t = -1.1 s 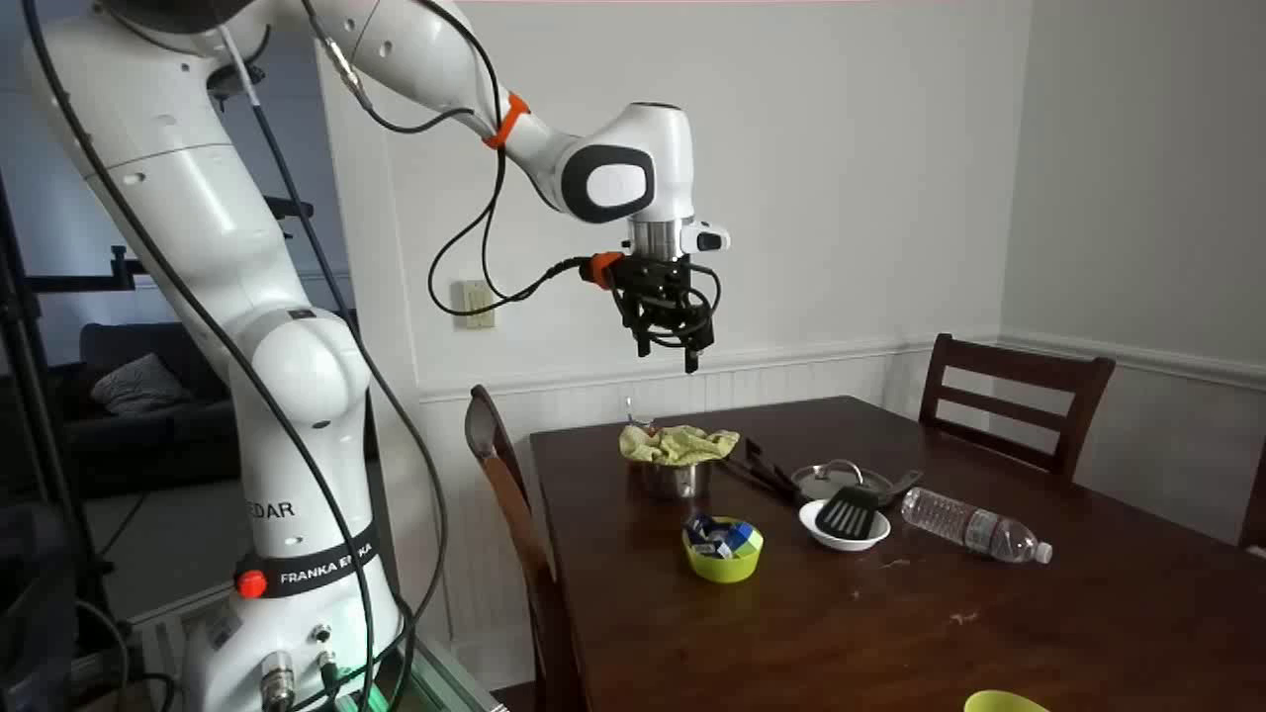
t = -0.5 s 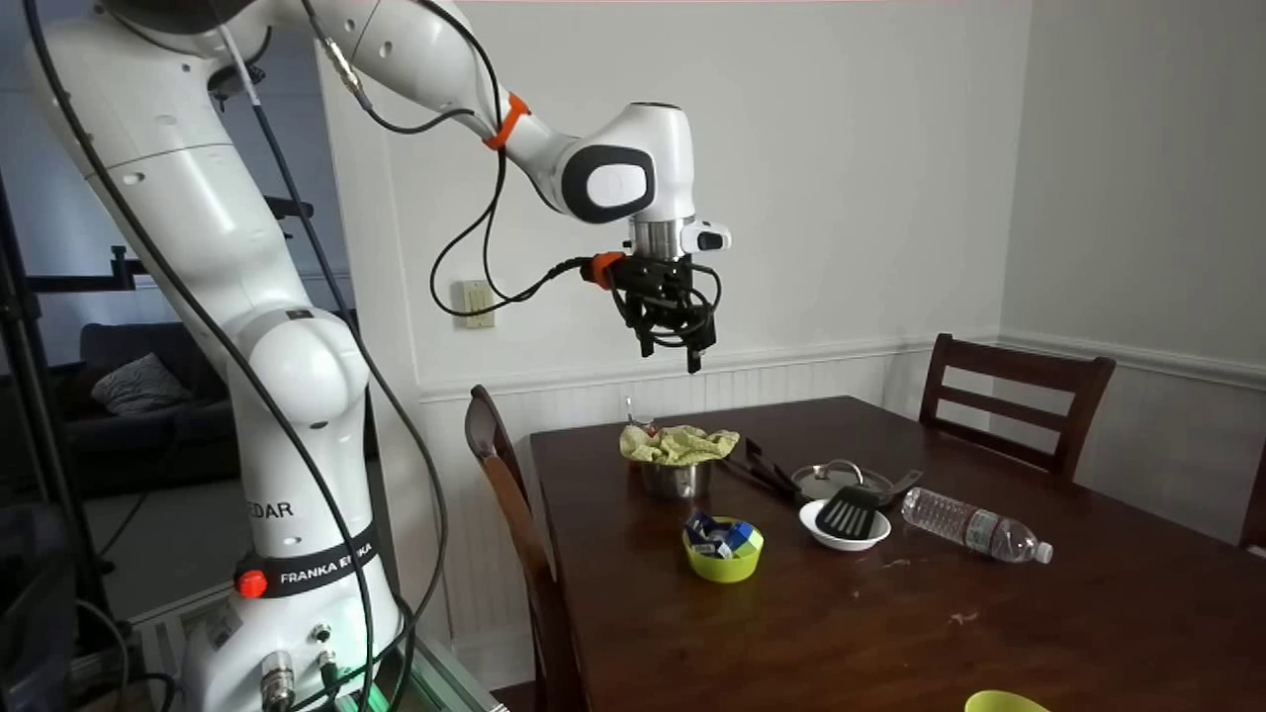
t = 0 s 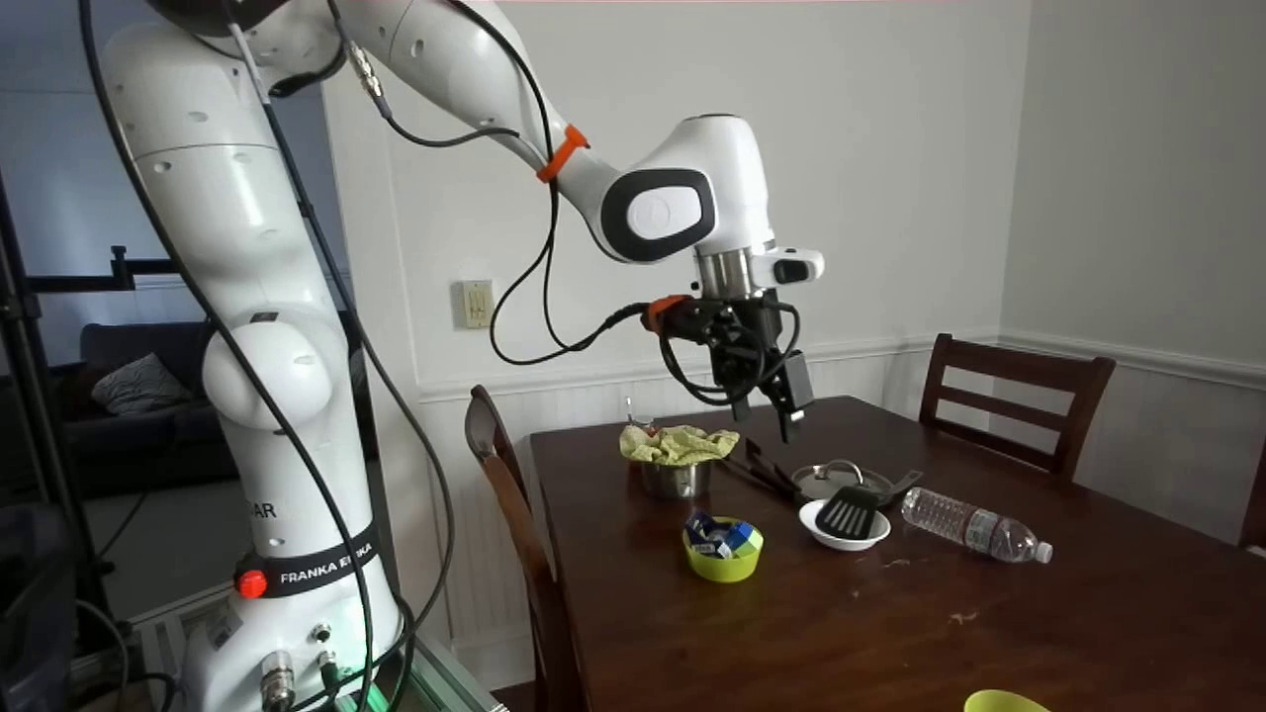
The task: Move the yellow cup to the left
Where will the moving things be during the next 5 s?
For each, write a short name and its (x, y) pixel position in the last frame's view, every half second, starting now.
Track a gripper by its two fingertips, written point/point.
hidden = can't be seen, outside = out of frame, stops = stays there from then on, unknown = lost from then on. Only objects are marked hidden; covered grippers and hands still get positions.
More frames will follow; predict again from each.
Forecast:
yellow cup: (1003, 710) (1003, 710) (1003, 710) (1003, 710) (1003, 710) (1003, 710) (1010, 710) (1048, 665) (1030, 485) (974, 448) (855, 398)
gripper: (790, 438)/(745, 420) (889, 558)/(820, 530) (904, 588)/(837, 550) (954, 678)/(852, 626) outside/(922, 696) outside/(943, 700) outside (1031, 671)/(1026, 669) (973, 448)/(969, 449) (948, 442)/(944, 442) (811, 387)/(809, 388)

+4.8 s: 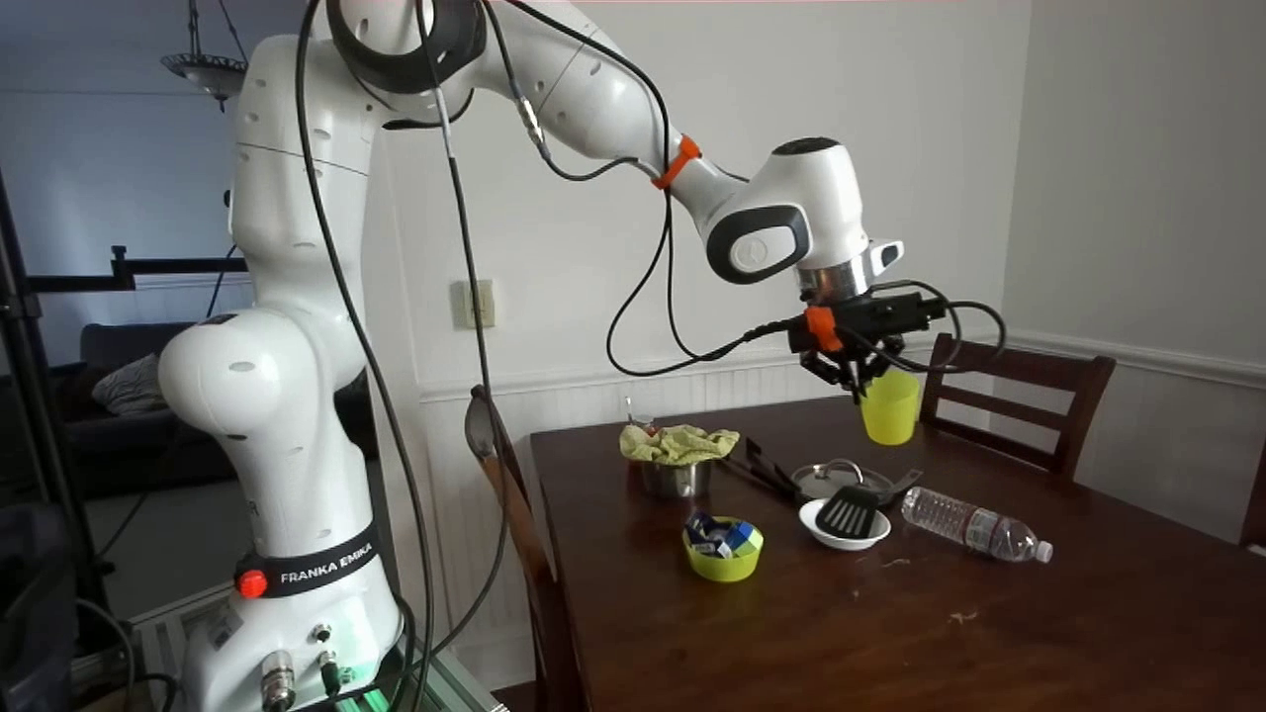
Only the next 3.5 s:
yellow cup: (888, 405) (805, 387) (781, 407) (764, 441) (766, 461) (769, 483) (771, 490) (772, 494)
gripper: (863, 403)/(860, 403) (779, 381)/(777, 381) (756, 401)/(754, 401) (746, 434)/(744, 435) (745, 456)/(743, 457) (751, 475)/(749, 476) (758, 488)/(750, 490) (791, 451)/(758, 461)

